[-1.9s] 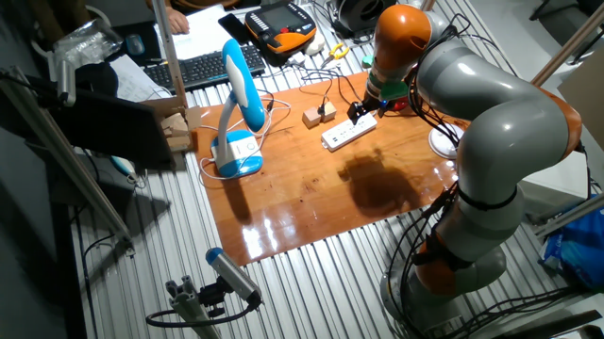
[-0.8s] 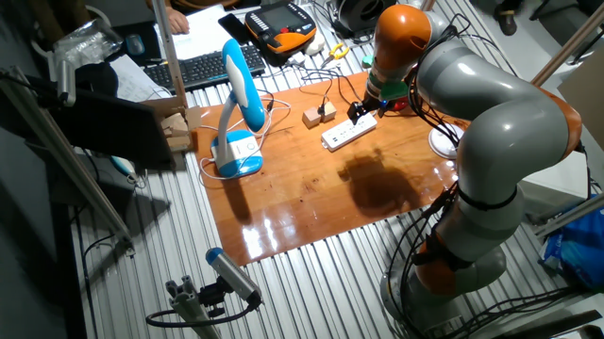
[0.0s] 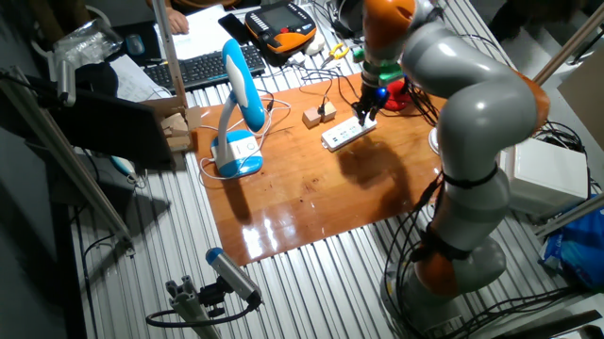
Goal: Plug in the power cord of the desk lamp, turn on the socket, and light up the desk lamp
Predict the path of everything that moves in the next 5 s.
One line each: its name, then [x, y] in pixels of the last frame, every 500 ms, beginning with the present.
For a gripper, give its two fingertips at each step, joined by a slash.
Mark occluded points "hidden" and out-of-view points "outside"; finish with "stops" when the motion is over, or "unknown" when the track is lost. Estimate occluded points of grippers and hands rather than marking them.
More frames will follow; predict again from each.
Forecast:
gripper: [360, 124]/[369, 120] [365, 123]/[365, 123] [365, 123]/[365, 123] [365, 123]/[365, 123] [365, 123]/[365, 123] [349, 117]/[352, 116] [333, 114]/[341, 111] [330, 116]/[336, 113] [330, 115]/[335, 114] [327, 114]/[335, 112] [320, 113]/[333, 110]

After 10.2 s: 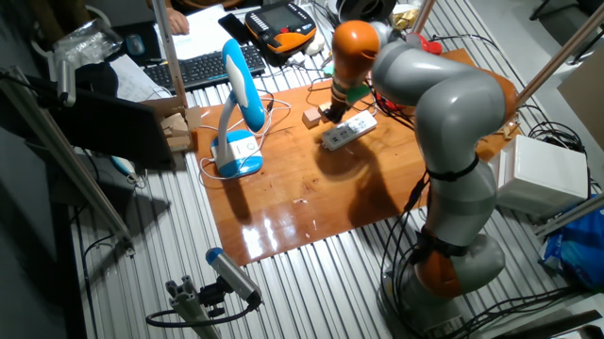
black power plug: [333, 117] [340, 121] [341, 125] [341, 127] [342, 129] [342, 129] [342, 130] [342, 132] stops
gripper: [331, 121]/[336, 119] [340, 124]/[344, 122] [340, 128]/[344, 126] [341, 130]/[345, 128] [341, 132]/[345, 129] [341, 132]/[345, 130] [341, 133]/[345, 130] [341, 134]/[345, 131] [340, 138]/[344, 135] stops

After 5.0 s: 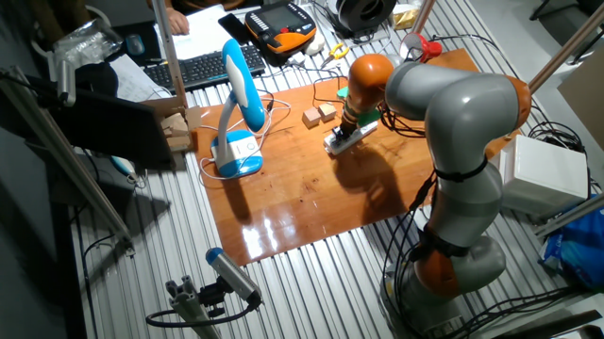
gripper: [338, 139]/[346, 135] [336, 133]/[348, 128] [333, 125]/[344, 122] [331, 119]/[333, 119] [332, 119]/[332, 119] [329, 122]/[334, 122] [329, 125]/[336, 127] stops

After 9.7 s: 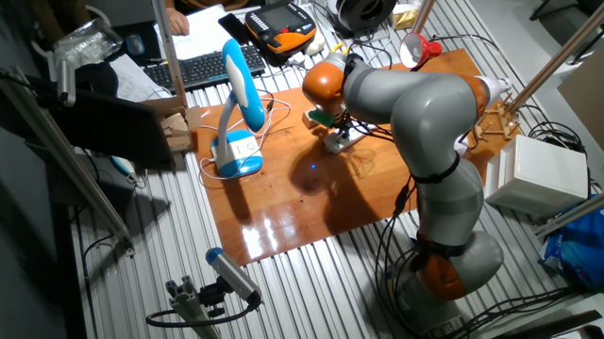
gripper: [328, 124]/[339, 130] [327, 117]/[338, 122] [330, 110]/[343, 114] [339, 111]/[341, 111] [332, 112]/[332, 112] [324, 116]/[324, 116] [325, 116]/[325, 116] [329, 106]/[329, 106] [338, 100]/[338, 100] [350, 98]/[350, 98] [362, 96]/[362, 96]

